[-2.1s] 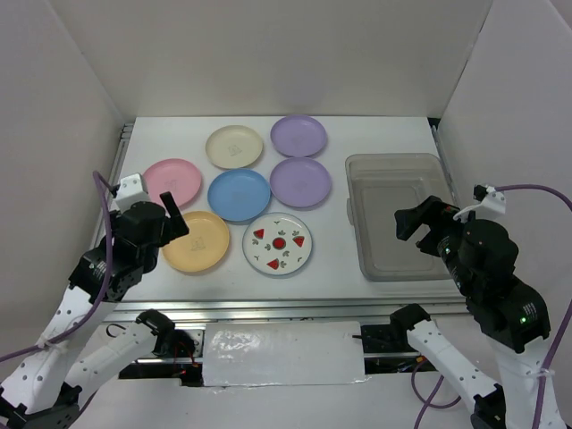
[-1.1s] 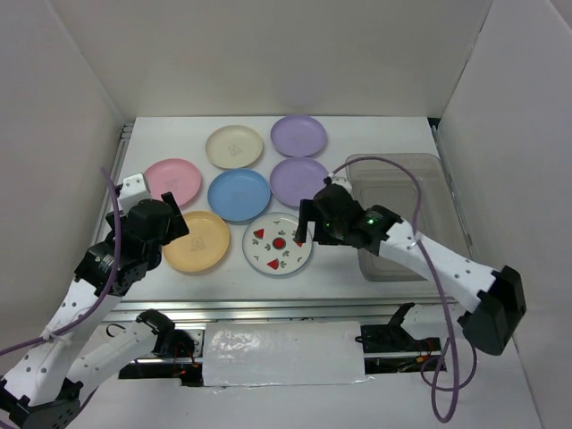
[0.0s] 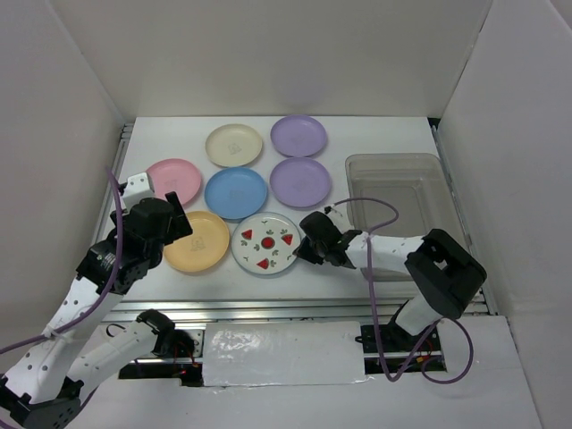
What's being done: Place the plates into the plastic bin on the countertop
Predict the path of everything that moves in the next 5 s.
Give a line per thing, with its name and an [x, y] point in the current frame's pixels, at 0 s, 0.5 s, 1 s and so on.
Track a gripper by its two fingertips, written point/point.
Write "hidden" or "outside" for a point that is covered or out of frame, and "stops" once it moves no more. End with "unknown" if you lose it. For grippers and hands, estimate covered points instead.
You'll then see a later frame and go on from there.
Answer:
white watermelon-pattern plate: [265, 243] [289, 247] [316, 224] [409, 194] [403, 201] [398, 210] stops
orange plate: [196, 241] [196, 241] [196, 241] [196, 241] [196, 241] [196, 241] [196, 241] [194, 241] [208, 228] [289, 195] [392, 205]
robot's left gripper: [147, 228]/[182, 216] [147, 228]/[182, 216] [147, 228]/[182, 216] [147, 228]/[183, 216] [154, 228]/[189, 218] [154, 229]/[189, 218] [111, 243]/[139, 219] [107, 243]/[135, 219] [105, 243]/[133, 218] [110, 238]/[138, 213] [140, 226]/[165, 205]
robot's right gripper: [298, 253]/[298, 253] [320, 254]/[320, 254] [347, 229]/[347, 229] [427, 216]/[427, 216] [420, 223]/[420, 224] [408, 182]/[419, 209] [243, 193]/[272, 199] [213, 236]/[234, 237] [227, 246]/[227, 246] [346, 190]/[346, 190] [413, 239]/[413, 239]

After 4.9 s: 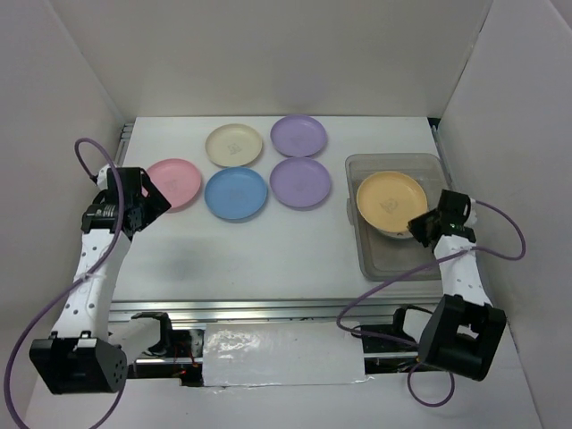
orange plate: [391, 202] [395, 213] [397, 209] [397, 209] [397, 209] [397, 209] [402, 205] [398, 208] stops
pink plate: [172, 183] [172, 183] [171, 184] [181, 183] [344, 146] [395, 202] [403, 201] [399, 206] stops
purple plate: [300, 182] [300, 182] [302, 182] [316, 181] stops
robot's left gripper: [134, 227]/[161, 206] [147, 225]/[164, 200] [161, 217]/[164, 211] [147, 199]/[147, 199] [314, 152]/[314, 152] [362, 199]/[362, 199] [366, 198]/[387, 194] [342, 163]/[372, 157] [183, 221]/[206, 200] [190, 224]/[212, 207] [213, 215]/[213, 214]
robot's right gripper: [410, 227]/[410, 227] [402, 216]/[415, 242] [401, 190]/[418, 213] [392, 186]/[412, 205] [430, 184]/[451, 206] [429, 196]/[449, 219] [427, 200]/[447, 220] [411, 199]/[433, 217] [327, 195]/[352, 209] [294, 204]/[321, 215] [304, 195]/[331, 207]

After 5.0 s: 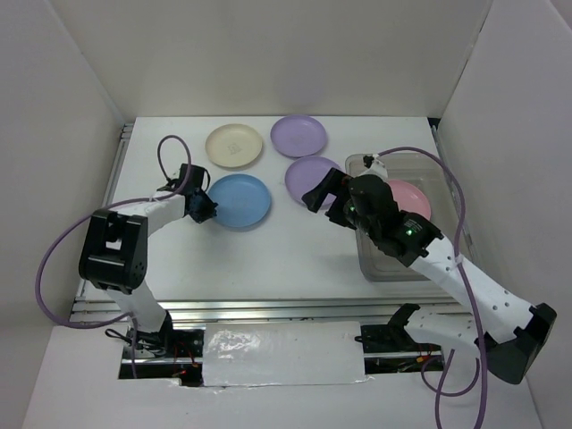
blue plate: [239, 200] [269, 167] [382, 198] [395, 203] stops
purple plate: [316, 181] [316, 181] [316, 181] [316, 181] [316, 181] [316, 181] [316, 181] [316, 181] [294, 180] [331, 143] [405, 192]
robot's left gripper: [213, 215]/[213, 214] [237, 182]/[237, 182] [352, 192]/[352, 192] [364, 192]/[373, 192] [313, 162]/[345, 153] [150, 211]/[179, 190] [148, 233]/[179, 219] [142, 231]/[173, 215] [140, 230]/[170, 214] [138, 231]/[167, 214] [144, 228]/[172, 211]
robot's right gripper: [304, 195]/[331, 207] [369, 189]/[392, 208] [427, 200]/[442, 221] [409, 207]/[427, 226] [386, 201]/[408, 219] [307, 190]/[329, 212] [292, 182]/[301, 208] [307, 195]/[311, 216] [295, 208]/[295, 208] [344, 176]/[344, 176] [410, 223]/[410, 223]

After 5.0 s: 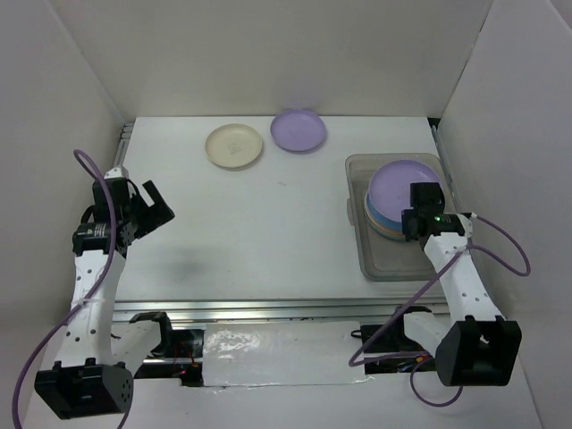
purple plate: [405, 192] [404, 197] [398, 202] stops
cream plate: [234, 145] [234, 145] [234, 145] [234, 145] [234, 145] [225, 150] [302, 137] [396, 192] [402, 206] [400, 201] [399, 199]
robot's left gripper: [143, 228]/[172, 211] [156, 225]/[184, 209] [170, 205]/[196, 188] [197, 181]/[212, 160] [205, 161]/[213, 149] [206, 161]/[206, 161] [265, 146]/[265, 146] [362, 186]/[362, 186] [357, 183]/[384, 179] [264, 109]/[285, 91] [258, 146]/[276, 132]
robot's right gripper: [407, 222]/[407, 222] [408, 221]/[408, 224] [411, 190]/[414, 222] [333, 204]/[349, 217] [330, 215]/[346, 219] [338, 215]/[356, 219] [363, 206]/[382, 216] [419, 214]/[435, 228] [411, 222]/[427, 235] [390, 222]/[407, 234] [371, 221]/[388, 232]

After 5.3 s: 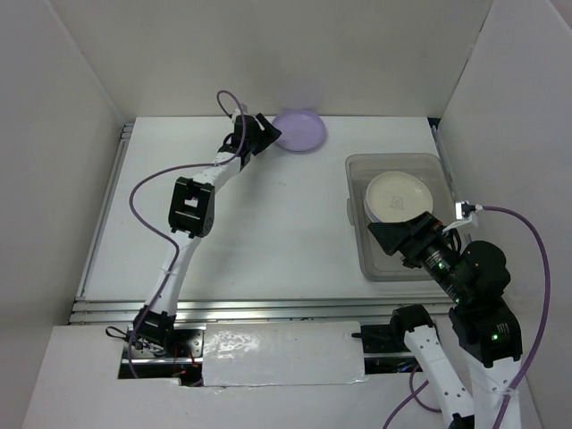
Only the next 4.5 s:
purple plate: [299, 131] [300, 132] [299, 143] [336, 130] [384, 162] [400, 192] [400, 197] stops
robot's left gripper: [265, 144]/[279, 132] [272, 142]/[274, 140] [275, 148]/[276, 147] [273, 125]/[274, 125] [359, 165]/[360, 165] [361, 176]/[387, 176] [319, 154]/[353, 153] [165, 197]/[205, 190] [100, 240]/[138, 228] [82, 255]/[118, 239]
robot's right gripper: [369, 220]/[387, 230] [373, 221]/[390, 229] [374, 221]/[393, 229] [381, 218]/[400, 226] [428, 220]/[447, 228] [434, 231]/[454, 238] [420, 212]/[453, 223] [443, 231]/[480, 237] [463, 250]/[497, 253] [458, 261]/[491, 263]

